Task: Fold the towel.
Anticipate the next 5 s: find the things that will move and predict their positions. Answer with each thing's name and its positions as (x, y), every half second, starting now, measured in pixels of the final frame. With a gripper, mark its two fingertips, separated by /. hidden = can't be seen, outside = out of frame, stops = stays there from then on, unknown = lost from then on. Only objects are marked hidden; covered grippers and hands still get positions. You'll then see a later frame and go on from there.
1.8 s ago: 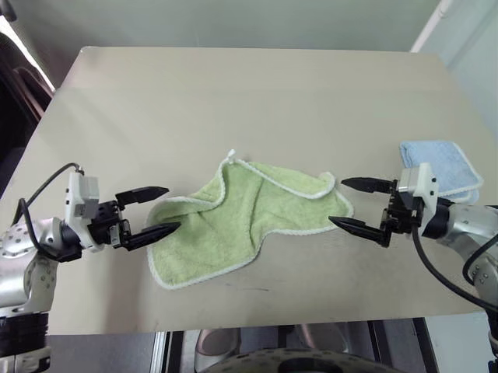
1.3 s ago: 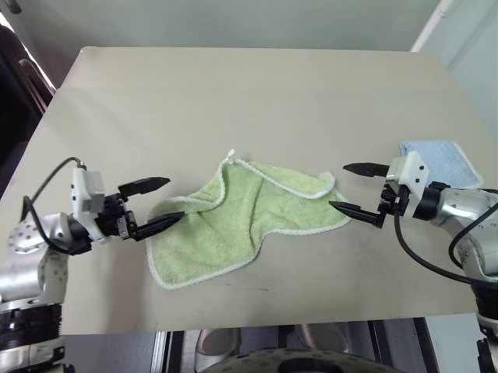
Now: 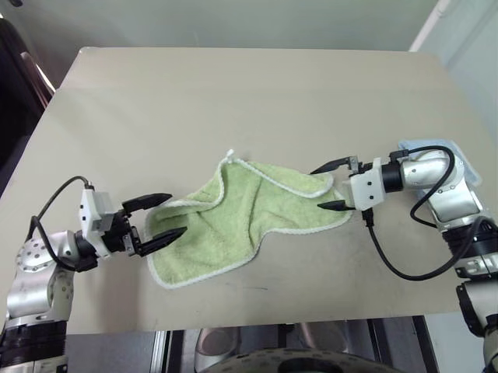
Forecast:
green towel: (239, 217) (239, 217) (239, 216) (239, 216) (251, 208) (261, 201) stops
left gripper: (172, 196)/(188, 228) (168, 189)/(184, 220) (162, 180)/(179, 211) (156, 171)/(174, 202) (172, 174)/(186, 206) (186, 183)/(195, 216) (187, 197)/(192, 235) (191, 205)/(193, 246) (195, 201)/(198, 240) (198, 201)/(201, 234) (199, 200)/(201, 218)
right gripper: (310, 174)/(317, 205) (313, 174)/(318, 193) (316, 172)/(320, 184) (320, 169)/(322, 175) (337, 136)/(337, 140) (352, 111)/(349, 113) (352, 112)/(349, 114) (352, 113)/(348, 115) (350, 115)/(347, 118) (350, 118)/(347, 121) (350, 120)/(347, 122)

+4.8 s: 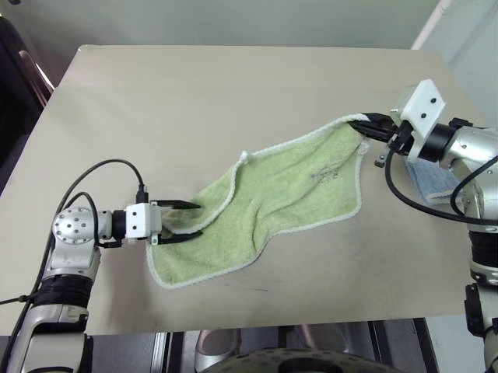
green towel: (261, 202) (257, 202) (263, 181) (275, 148) (278, 72) (270, 90) (269, 144) (254, 196) (250, 218) (254, 208) (259, 198)
left gripper: (202, 207)/(203, 233) (196, 190)/(198, 196) (188, 154)/(190, 156) (181, 110)/(183, 112) (162, 29)/(164, 31) (156, 48)/(159, 51) (158, 118)/(161, 120) (146, 186)/(148, 188) (144, 213)/(146, 215) (155, 188)/(157, 190) (165, 167)/(168, 168)
right gripper: (350, 120)/(347, 122) (350, 120)/(347, 123) (366, 107)/(363, 109) (393, 85)/(390, 87) (414, 15)/(411, 17) (400, 73)/(398, 75) (393, 151)/(390, 153) (375, 222)/(372, 225) (371, 253)/(368, 256) (365, 218)/(362, 220) (360, 188)/(357, 189)

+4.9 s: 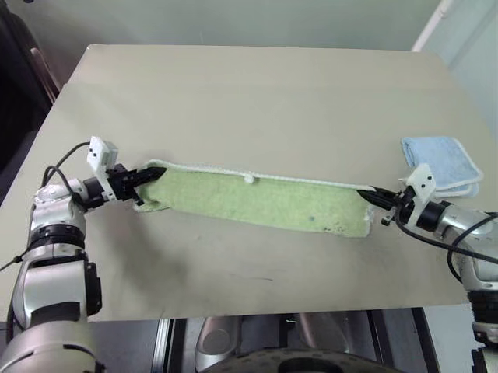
left gripper: (164, 167)/(167, 169) (175, 165)/(177, 169) (189, 166)/(192, 181) (204, 167)/(207, 193) (223, 176)/(225, 208) (231, 185)/(233, 218) (232, 186)/(236, 218) (234, 183)/(239, 214) (234, 183)/(240, 214) (233, 184)/(239, 214) (237, 181)/(244, 210)
right gripper: (360, 189)/(356, 190) (360, 188)/(357, 188) (354, 204)/(352, 199) (349, 220)/(348, 210) (341, 234)/(340, 220) (341, 237)/(337, 219) (356, 232)/(351, 208) (372, 226)/(368, 211) (383, 220)/(380, 212) (378, 223)/(379, 209) (337, 236)/(342, 224)

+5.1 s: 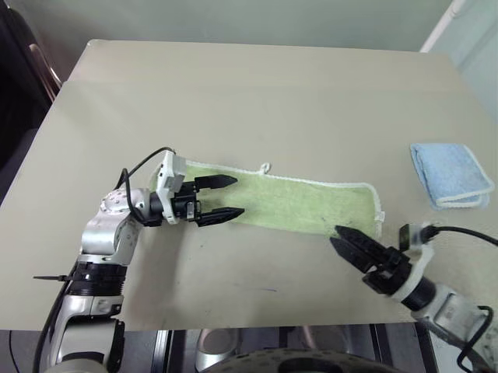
green towel: (265, 200) (265, 200) (266, 199) (268, 200) (274, 201) (306, 201) (325, 202) (303, 202) (292, 201) stops
left gripper: (237, 180)/(245, 210) (238, 182)/(244, 212) (234, 185)/(240, 216) (230, 189)/(235, 218) (226, 185)/(232, 214) (226, 173)/(233, 201) (228, 169)/(236, 197) (230, 167)/(237, 195) (231, 166)/(240, 195) (249, 166)/(255, 188) (275, 165)/(279, 176)
right gripper: (330, 238)/(335, 227) (331, 238)/(333, 222) (348, 234)/(349, 210) (368, 232)/(369, 200) (380, 221)/(376, 213) (416, 215)/(413, 210) (430, 203)/(427, 198) (381, 193)/(379, 190) (329, 205)/(326, 203) (328, 195)/(326, 193) (345, 176)/(343, 177)

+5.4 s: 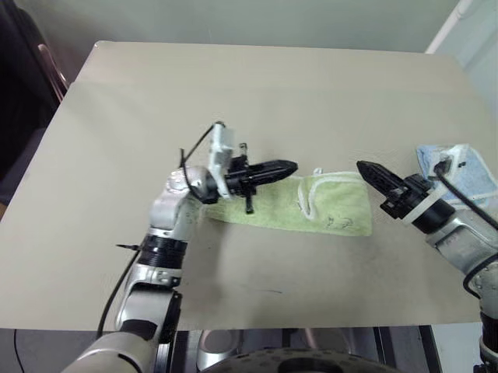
left gripper: (296, 165)/(298, 167) (318, 177)/(320, 179) (329, 191)/(330, 193) (348, 210)/(349, 212) (342, 203)/(343, 205) (323, 218)/(324, 220) (281, 197)/(289, 203) (240, 177)/(254, 186) (210, 194)/(214, 193) (199, 214)/(202, 213) (206, 211)/(216, 195)
right gripper: (359, 162)/(357, 163) (346, 167)/(344, 169) (338, 171)/(336, 172) (334, 170)/(332, 172) (349, 166)/(348, 168) (343, 187)/(342, 189) (336, 183)/(328, 192) (328, 178)/(314, 195) (320, 173)/(303, 194) (312, 171)/(294, 190) (317, 172)/(297, 188)

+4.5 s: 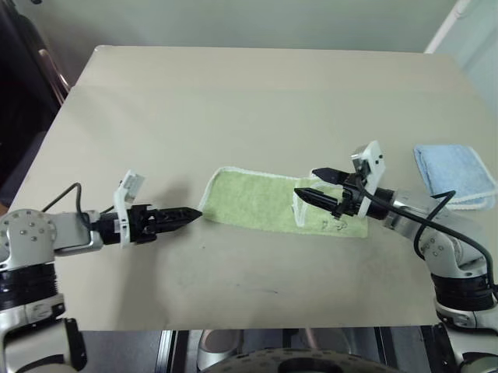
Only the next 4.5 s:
green towel: (286, 204) (288, 201) (291, 203) (293, 204) (308, 204) (323, 206) (334, 210) (342, 211) stops
left gripper: (199, 214)/(202, 213) (206, 211)/(216, 195) (211, 211)/(221, 200) (221, 199)/(225, 196) (268, 195)/(271, 194) (323, 205)/(325, 204) (364, 219)/(366, 219) (376, 227)/(382, 227) (372, 219)/(388, 223) (338, 169)/(346, 177)
right gripper: (312, 171)/(294, 190) (317, 172)/(297, 188) (320, 172)/(300, 186) (327, 173)/(307, 187) (362, 169)/(337, 181) (397, 166)/(368, 175) (411, 168)/(381, 176) (414, 169)/(383, 176) (411, 168)/(383, 174) (373, 167)/(366, 169)

